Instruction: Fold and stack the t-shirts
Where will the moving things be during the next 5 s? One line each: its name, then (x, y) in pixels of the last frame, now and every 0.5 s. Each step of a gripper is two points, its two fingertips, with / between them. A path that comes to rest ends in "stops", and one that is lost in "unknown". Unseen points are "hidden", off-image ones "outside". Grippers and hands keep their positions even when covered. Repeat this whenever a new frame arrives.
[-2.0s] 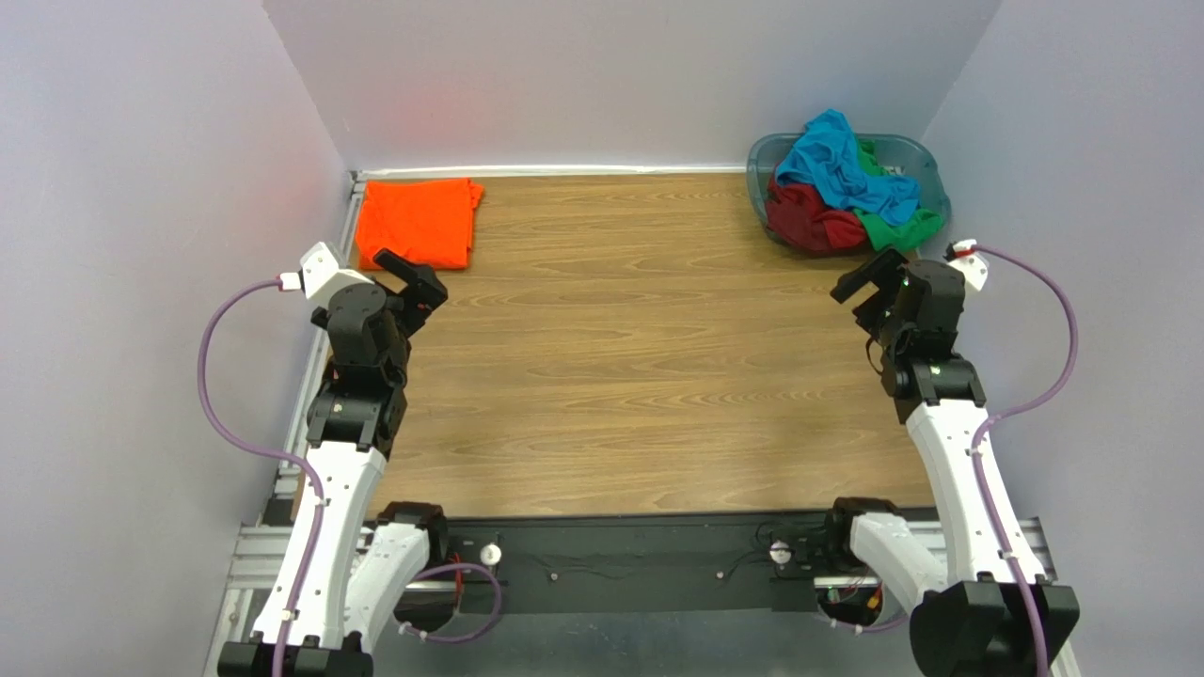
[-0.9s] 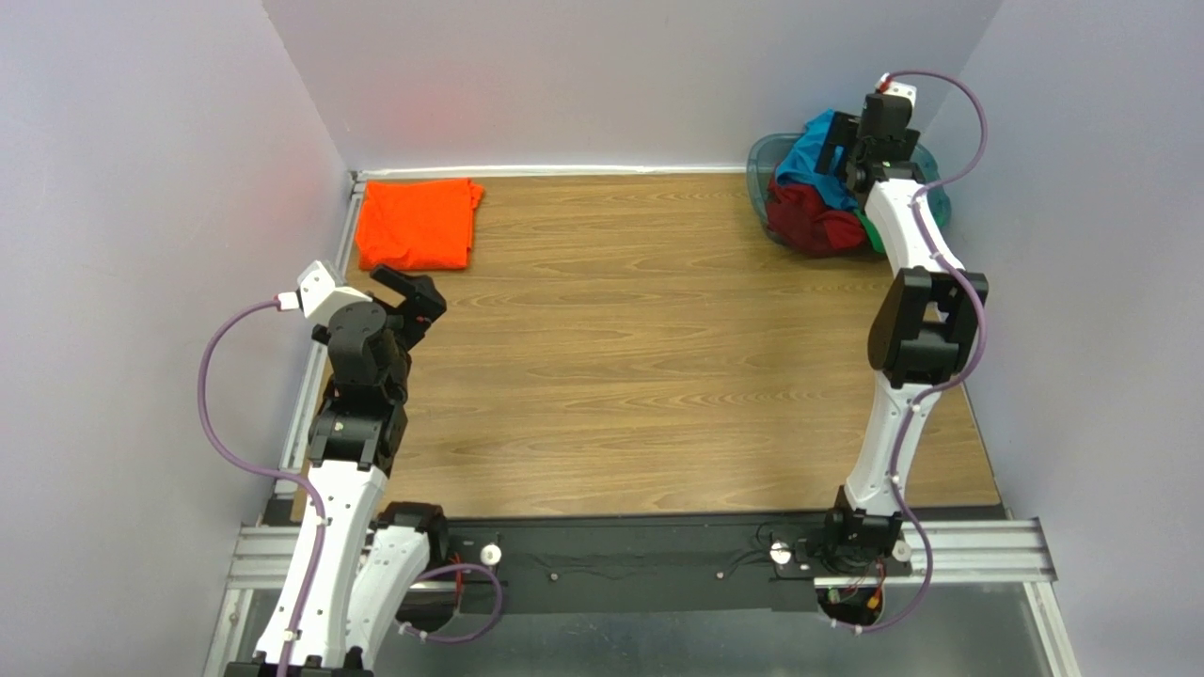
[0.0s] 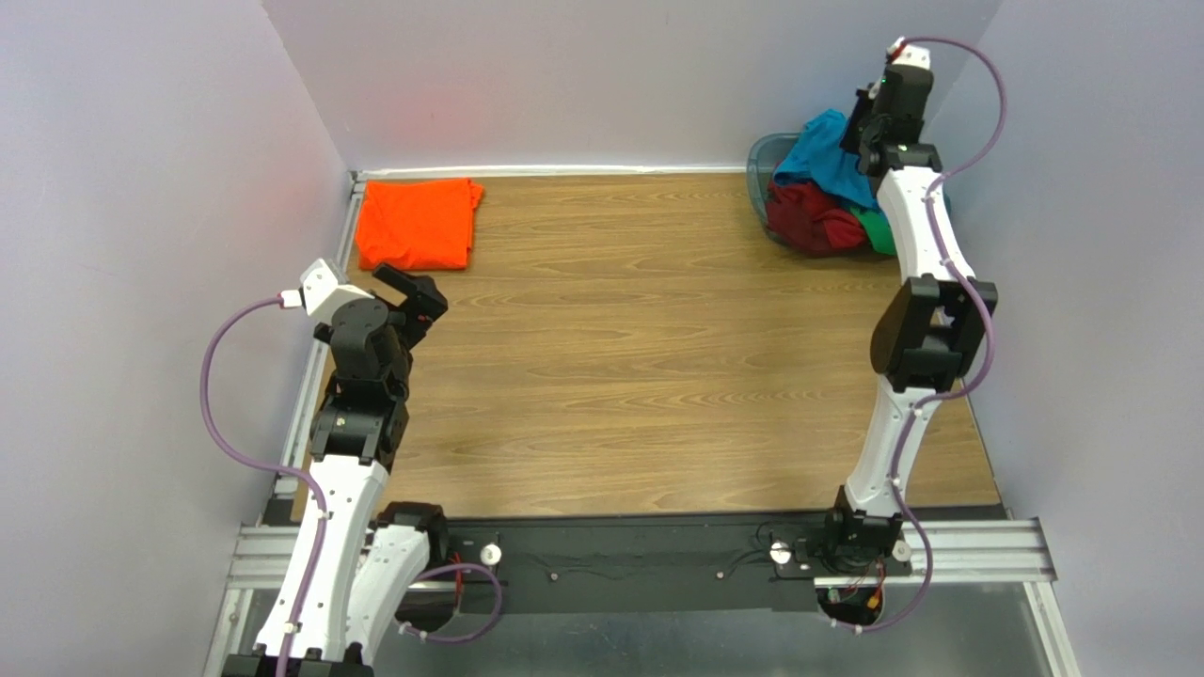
blue t-shirt: (843, 165) (850, 125) (792, 124) (629, 218) (611, 331) stops
left gripper: (380, 267)/(446, 305) (377, 268)/(445, 305) (373, 270)/(442, 305) (374, 277)/(443, 311) (399, 287)/(457, 325) (427, 293)/(477, 335) (436, 292)/(483, 335) (441, 292)/(488, 333) (476, 276)/(516, 317) (519, 272)/(546, 309) (534, 295)/(540, 303)
right gripper: (847, 145)/(854, 150) (875, 41)/(881, 46) (811, 3)/(816, 5) (696, 70)/(700, 77) (706, 281)/(716, 288) (672, 292)/(710, 296) (568, 316)/(601, 313) (561, 307)/(582, 308) (581, 295)/(589, 299) (609, 296)/(617, 298) (636, 299)/(644, 301)

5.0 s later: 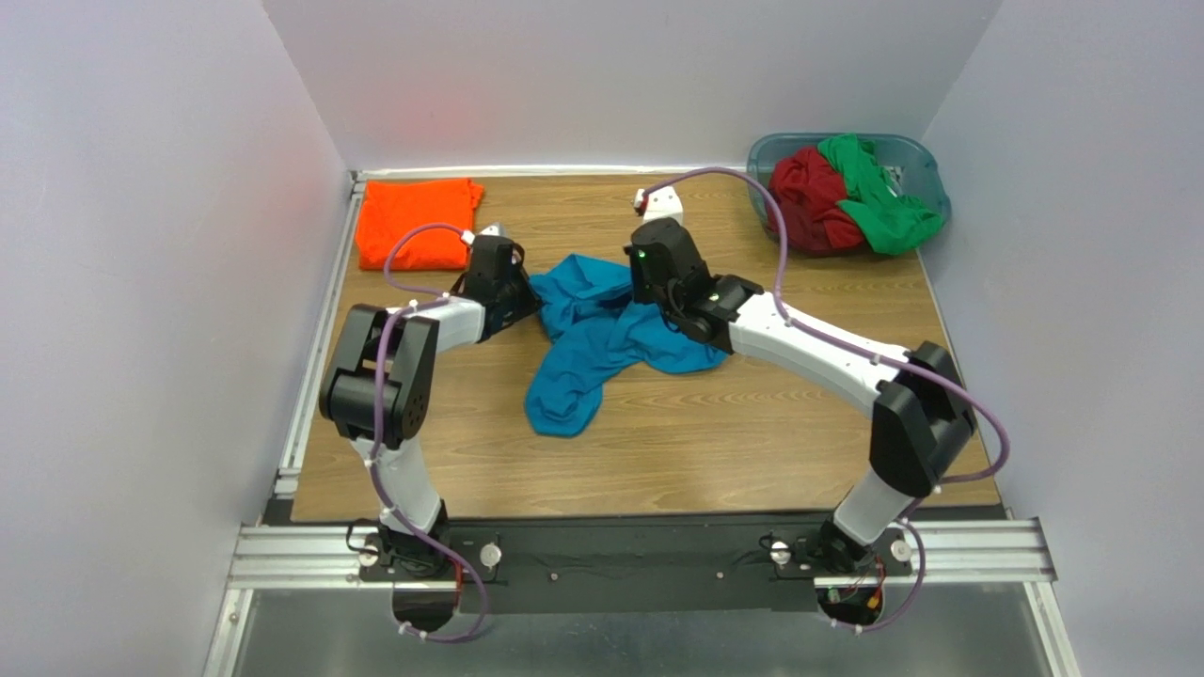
blue t-shirt: (615, 333) (598, 261) (568, 248) (606, 320) (606, 378) (589, 369) (587, 367) (593, 362) (620, 348) (658, 348) (666, 339)
left gripper: (534, 295)/(540, 303) (470, 198)/(476, 205) (292, 233)/(307, 239) (317, 235)/(333, 241) (459, 217)/(494, 264) (463, 229)/(503, 280) (441, 270)/(490, 317) (434, 285)/(486, 332) (451, 282)/(498, 329) (507, 274)/(539, 323) (535, 248)/(560, 300)
right gripper: (636, 299)/(643, 301) (726, 186)/(730, 194) (847, 117)/(854, 122) (900, 80)/(907, 84) (732, 201)/(740, 206) (696, 254)/(726, 258) (644, 377)/(681, 375) (639, 387)/(673, 386) (677, 355)/(709, 358) (720, 338)/(750, 345) (727, 323)/(757, 330)

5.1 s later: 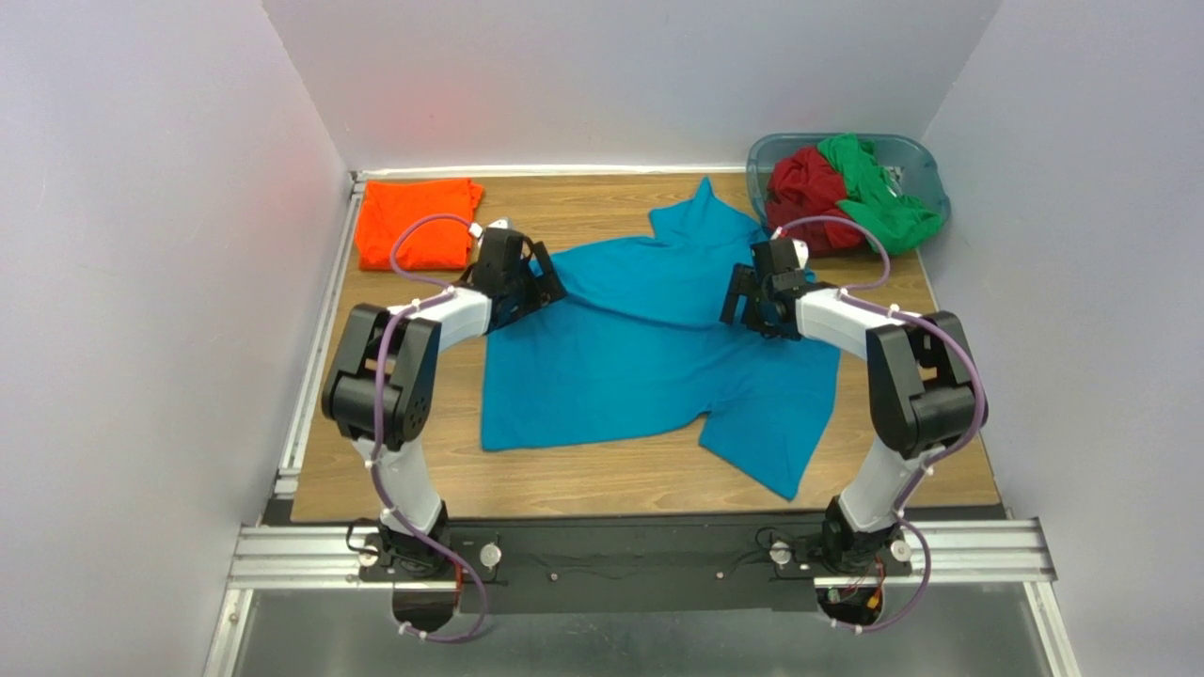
blue t-shirt: (666, 337) (664, 310) stops
left gripper: (540, 243)/(563, 295) (546, 207)/(564, 258) (522, 242)/(547, 292) (485, 306)/(519, 356) (477, 343)/(509, 386) (488, 371)/(504, 394) (493, 383)/(499, 391) (490, 375)/(495, 382) stops
right gripper: (726, 320)/(756, 327) (724, 288)/(754, 295) (736, 303)/(768, 314) (756, 326)/(789, 343) (760, 340)/(792, 356) (760, 342)/(792, 357) (760, 353)/(793, 368) (752, 388)/(787, 401) (740, 429)/(776, 439) (751, 442)/(783, 455) (762, 438)/(773, 444)

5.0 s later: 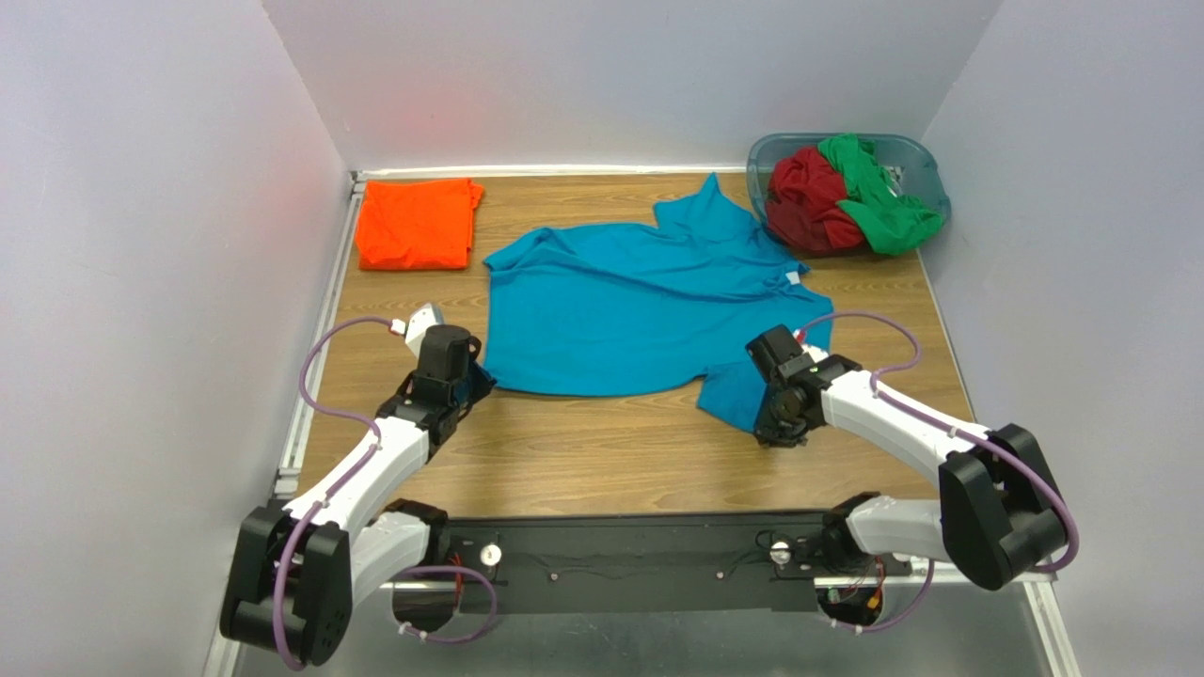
blue t-shirt: (664, 308) (664, 299) (666, 269) (645, 239) (662, 290) (673, 365) (648, 384) (639, 363) (634, 353) (634, 358) (634, 365)
left gripper: (489, 374)/(495, 382) (491, 348)/(495, 355) (474, 229)/(478, 239) (360, 170)/(369, 175) (265, 196)/(280, 198) (316, 229)/(329, 232) (443, 224)/(450, 230) (472, 238)/(476, 245) (477, 229)/(481, 237) (475, 243)/(479, 251) (470, 256)/(473, 263)
right gripper: (762, 438)/(773, 444) (762, 399)/(769, 402) (781, 269)/(786, 275) (904, 146)/(913, 147) (1052, 111)/(1067, 106) (1010, 147)/(1024, 145) (814, 185)/(820, 191) (757, 235)/(763, 241) (746, 242)/(751, 248) (754, 266)/(761, 272) (753, 302)/(760, 307)

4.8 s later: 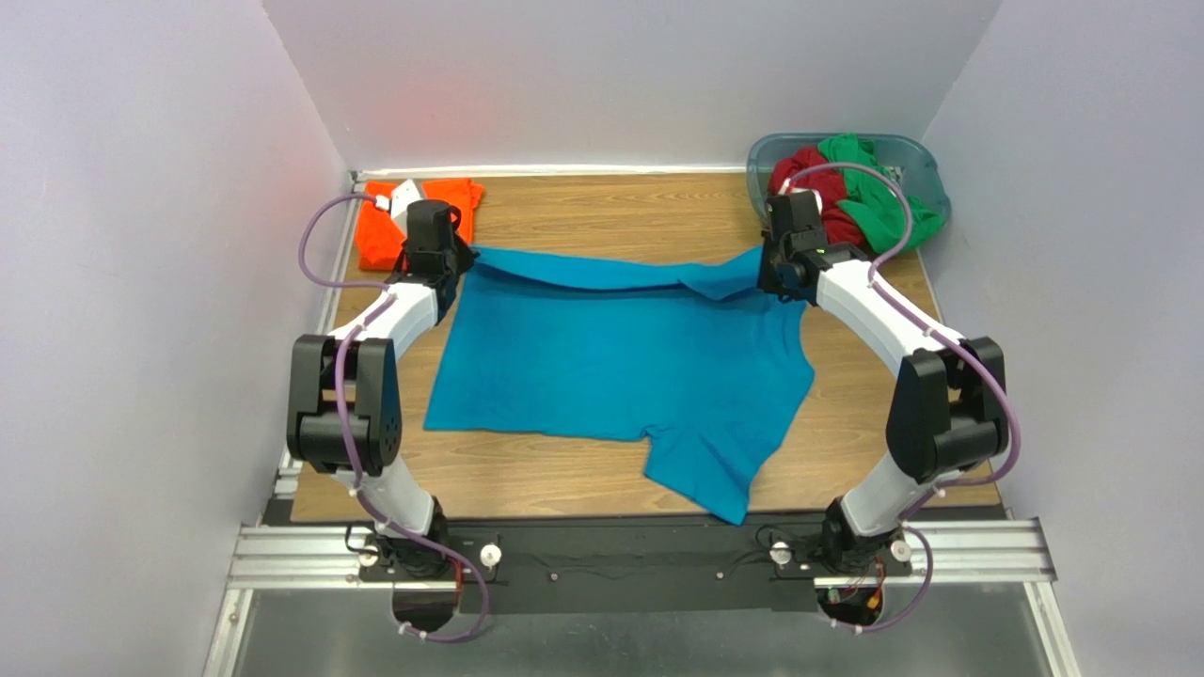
left gripper: (472, 252)/(476, 259) (467, 260)/(470, 267) (460, 257)/(471, 273) (443, 241)/(477, 278) (424, 262)/(472, 308) (423, 304)/(472, 348) (419, 313)/(469, 354) stops
right gripper: (760, 284)/(768, 290) (744, 322)/(752, 327) (729, 356)/(744, 359) (712, 366)/(744, 365) (685, 352)/(721, 348) (677, 349)/(698, 344) (685, 341)/(693, 340) (671, 344)/(701, 341) (683, 366)/(721, 362) (704, 384)/(736, 381) (721, 382)/(730, 380)

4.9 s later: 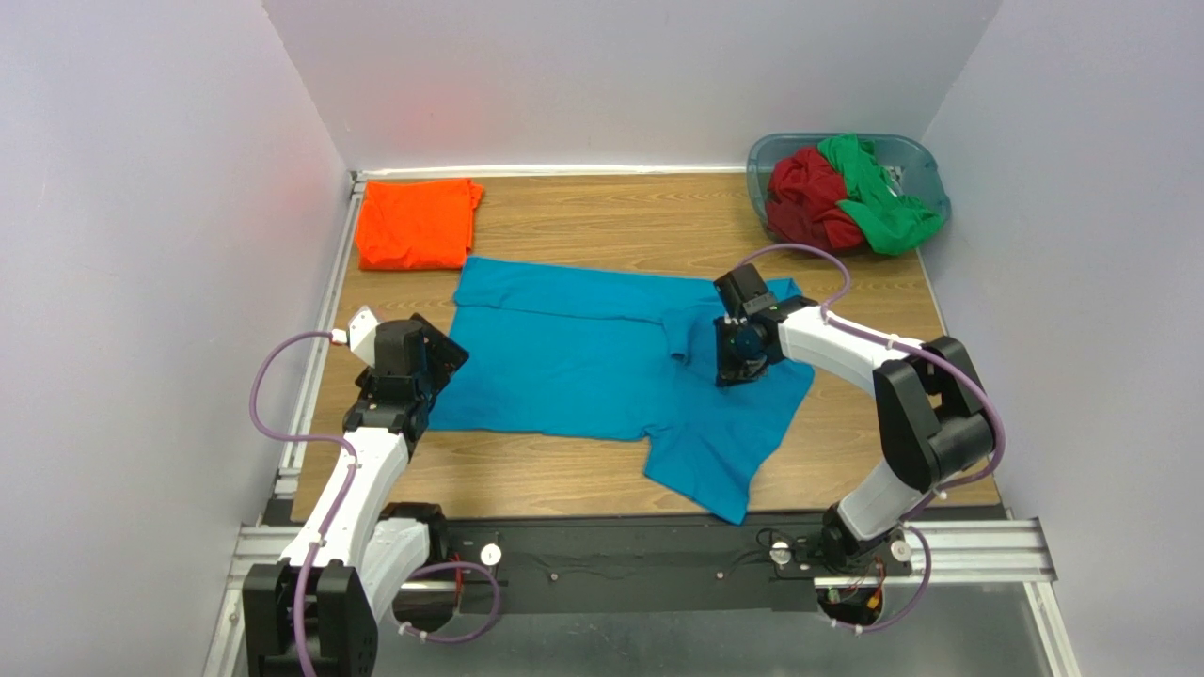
left gripper: (416, 314)/(467, 355) (416, 314)/(467, 355) (425, 330)/(465, 364) (435, 346)/(463, 374) (438, 362)/(460, 383) (446, 381)/(456, 390) (448, 384)/(452, 391) stops
right gripper: (720, 384)/(730, 382) (724, 374)/(730, 374) (720, 371)/(741, 370) (719, 363)/(752, 363) (721, 362)/(754, 362) (722, 361)/(754, 361) (694, 384)/(730, 376) (683, 465)/(716, 452) (691, 506)/(711, 495) (696, 502)/(705, 497) (689, 504)/(696, 500)

